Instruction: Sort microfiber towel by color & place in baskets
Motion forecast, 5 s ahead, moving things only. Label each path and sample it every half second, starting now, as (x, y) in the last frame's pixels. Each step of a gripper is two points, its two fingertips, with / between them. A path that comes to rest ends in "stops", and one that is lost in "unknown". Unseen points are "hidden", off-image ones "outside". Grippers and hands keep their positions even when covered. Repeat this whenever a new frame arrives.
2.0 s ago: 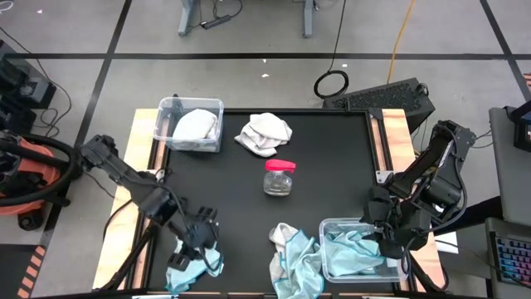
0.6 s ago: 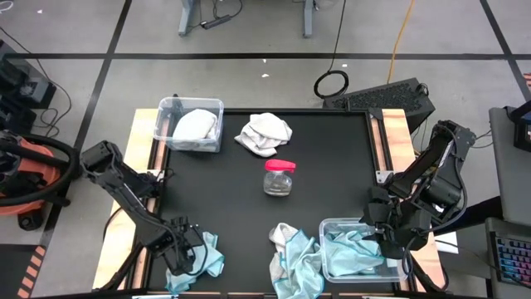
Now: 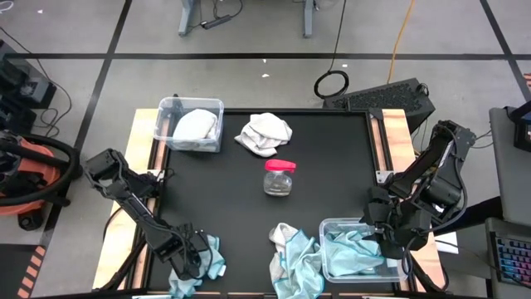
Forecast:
light blue microfiber towel: (196, 265) (201, 270) (227, 258) (254, 242) (284, 221) (289, 216) (290, 215) (290, 218) (294, 217) (316, 216) (343, 226)
robot's left gripper: (197, 250)/(198, 258) (204, 258)/(205, 260) (229, 251)/(230, 253) (251, 235)/(251, 237) (277, 214)/(277, 216) (286, 204)/(286, 207) (289, 207)/(289, 209) (288, 208)/(288, 210) (288, 204)/(288, 209) (288, 196)/(288, 216) (288, 194)/(289, 215)
robot's right gripper: (363, 239)/(360, 224) (363, 240)/(360, 224) (361, 244)/(357, 229) (350, 245)/(346, 228) (337, 234)/(334, 214) (323, 218)/(324, 193) (297, 210)/(301, 186) (289, 209)/(290, 197) (292, 205)/(292, 204) (323, 205)/(323, 205) (352, 217)/(352, 217)

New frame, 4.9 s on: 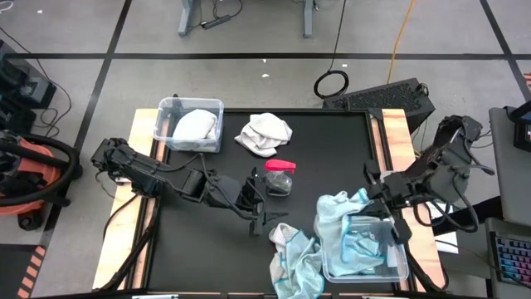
light blue microfiber towel: (339, 223) (358, 239) (371, 249) (373, 252) (371, 252) (369, 253) stops
robot's right gripper: (348, 212)/(348, 212) (364, 233)/(364, 233) (371, 244)/(371, 244) (368, 247)/(367, 246) (367, 252)/(367, 252) (363, 256)/(363, 256) (360, 261)/(359, 260) (361, 262)/(359, 258) (366, 263)/(362, 251) (370, 261)/(366, 249) (371, 255)/(369, 249)

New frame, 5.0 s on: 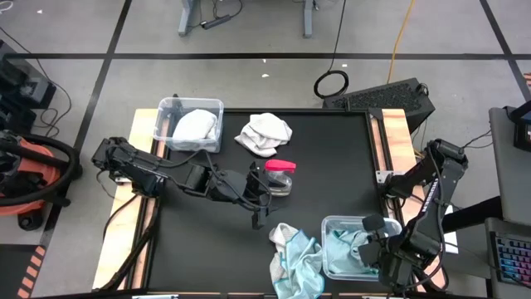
robot's left gripper: (286, 187)/(288, 206) (286, 187)/(288, 206) (286, 187)/(288, 206) (287, 188)/(289, 208) (291, 197)/(289, 218) (284, 222)/(279, 244) (277, 251)/(270, 273) (291, 274)/(284, 295) (304, 270)/(298, 290) (301, 269)/(297, 286) (300, 283)/(300, 283)
robot's right gripper: (371, 255)/(369, 249) (363, 251)/(363, 251) (360, 252)/(360, 251) (362, 254)/(360, 247) (363, 252)/(360, 240) (361, 261)/(358, 250) (349, 268)/(347, 257) (336, 270)/(337, 251) (336, 271)/(336, 251) stops

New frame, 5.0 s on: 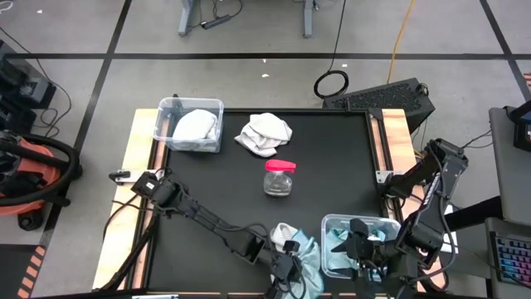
light blue towel with blue trim: (301, 267) (304, 268) (302, 262) (300, 255) (296, 247) (296, 243) (313, 243) (335, 245) (356, 250) (370, 251) (368, 248)
robot's left gripper: (300, 283)/(300, 283) (305, 276)/(305, 276) (304, 251)/(304, 251) (309, 245)/(309, 245) (305, 238)/(305, 238) (298, 241)/(298, 241) (284, 238)/(284, 239) (305, 244)/(302, 258) (296, 242)/(293, 262) (289, 248)/(286, 268) (289, 248)/(286, 268)
robot's right gripper: (332, 270)/(332, 252) (330, 284)/(327, 264) (321, 270)/(320, 244) (297, 262)/(298, 236) (289, 257)/(290, 239) (287, 244)/(287, 242) (307, 235)/(307, 235) (327, 244)/(327, 244) (362, 258)/(361, 258) (376, 250)/(376, 250) (373, 243)/(373, 243)

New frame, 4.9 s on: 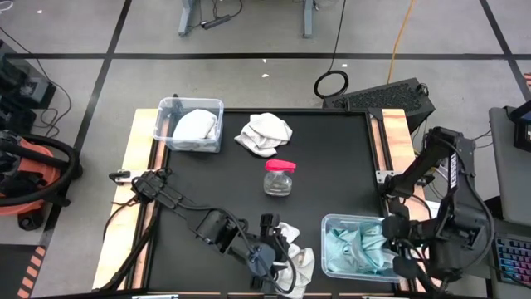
light blue towel with blue trim: (368, 248) (365, 249) (358, 249) (353, 249) stops
robot's right gripper: (374, 244)/(374, 244) (366, 247)/(366, 247) (357, 246)/(357, 246) (353, 250)/(354, 249) (352, 259)/(354, 250) (357, 259)/(361, 244) (355, 252)/(355, 251) (353, 256)/(353, 256) (353, 258)/(354, 257) (353, 259)/(355, 251) (351, 264)/(352, 247)

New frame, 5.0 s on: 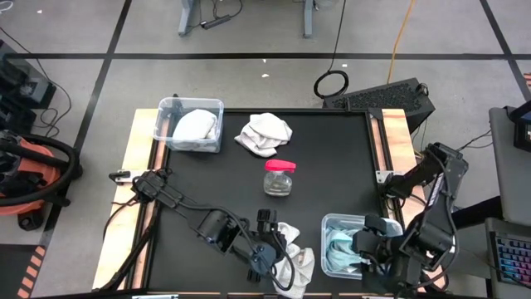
white microfiber towel: (291, 261) (291, 261) (291, 261) (291, 260) (292, 259) (282, 247) (257, 215) (233, 181) (212, 133) (197, 115) (192, 124)
robot's left gripper: (284, 240)/(281, 260) (282, 245)/(281, 262) (287, 249)/(286, 265) (287, 250)/(286, 271) (281, 249)/(282, 256) (283, 247)/(284, 249) (262, 219)/(262, 223) (223, 176)/(224, 179) (207, 134)/(209, 136) (191, 108)/(193, 110) (179, 93)/(181, 95)
robot's right gripper: (351, 264)/(352, 247) (348, 268)/(348, 250) (348, 268)/(348, 250) (348, 268)/(348, 250) (348, 268)/(348, 250) (349, 266)/(349, 248) (342, 262)/(343, 243) (334, 254)/(337, 237) (327, 223)/(333, 207) (319, 205)/(327, 190) (315, 192)/(324, 178)

